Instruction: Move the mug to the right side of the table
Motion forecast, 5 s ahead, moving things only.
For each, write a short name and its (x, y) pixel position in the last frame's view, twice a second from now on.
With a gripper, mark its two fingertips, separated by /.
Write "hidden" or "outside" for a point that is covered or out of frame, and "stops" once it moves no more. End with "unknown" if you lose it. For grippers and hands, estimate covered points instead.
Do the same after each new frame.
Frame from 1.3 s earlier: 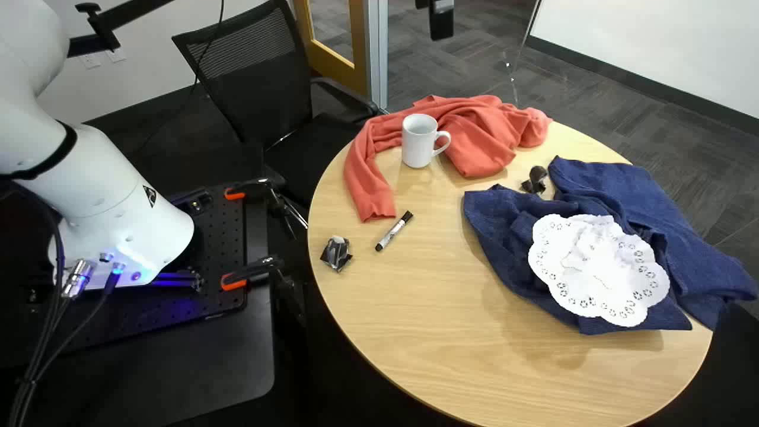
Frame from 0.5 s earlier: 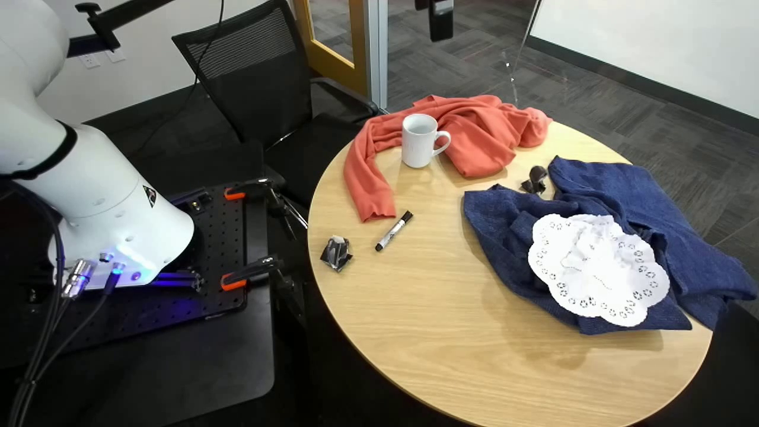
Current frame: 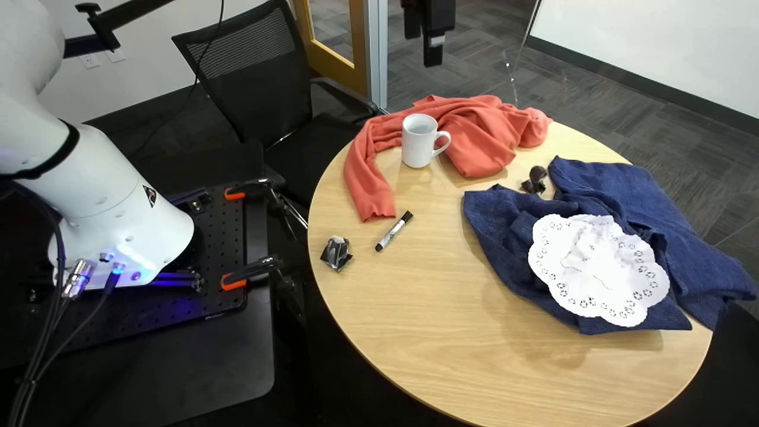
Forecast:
gripper: (435, 62)/(415, 37) (436, 87)/(413, 65) (420, 95)/(399, 77) (414, 103)/(392, 87) (414, 105)/(393, 89) (421, 116)/(401, 98) (434, 133)/(417, 114) (436, 140)/(420, 122) (435, 143)/(419, 125) (428, 152)/(415, 137) (422, 149)/(418, 145)

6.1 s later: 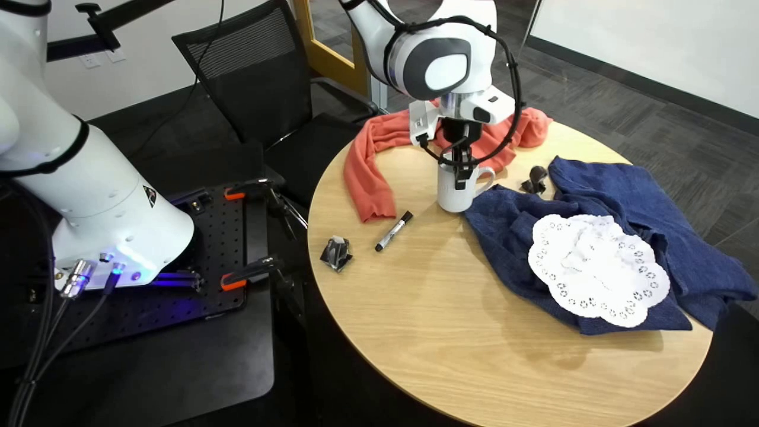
white mug: (461, 184) (473, 213) (477, 246) (473, 279) (472, 299) (474, 297) (474, 296) (475, 294) (477, 292) (475, 288) (470, 284)
gripper: (461, 187)/(460, 184) (468, 220)/(469, 217) (463, 249)/(465, 246) (454, 285)/(458, 282) (449, 303)/(454, 300) (449, 298)/(454, 295) (449, 294)/(454, 292) (449, 292)/(454, 291) (450, 292)/(455, 290) (443, 287)/(448, 284) (439, 280)/(450, 275)

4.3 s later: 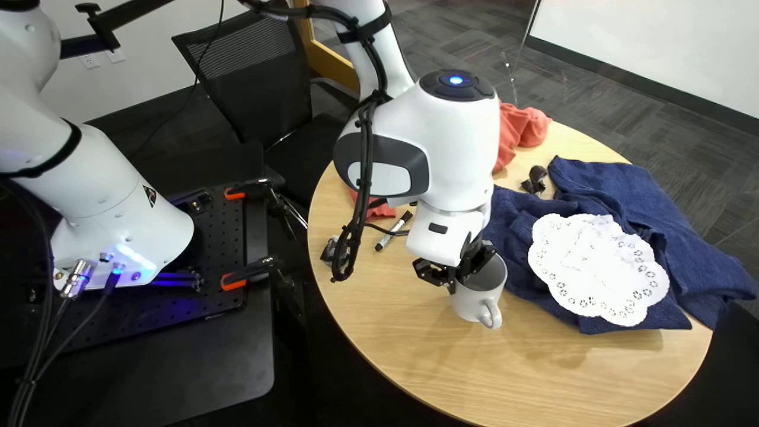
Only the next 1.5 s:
white mug: (478, 289) (473, 285) (467, 281) (464, 279)
gripper: (454, 290)/(459, 288) (440, 281)/(445, 279) (437, 282)/(462, 271) (429, 256)/(471, 227)

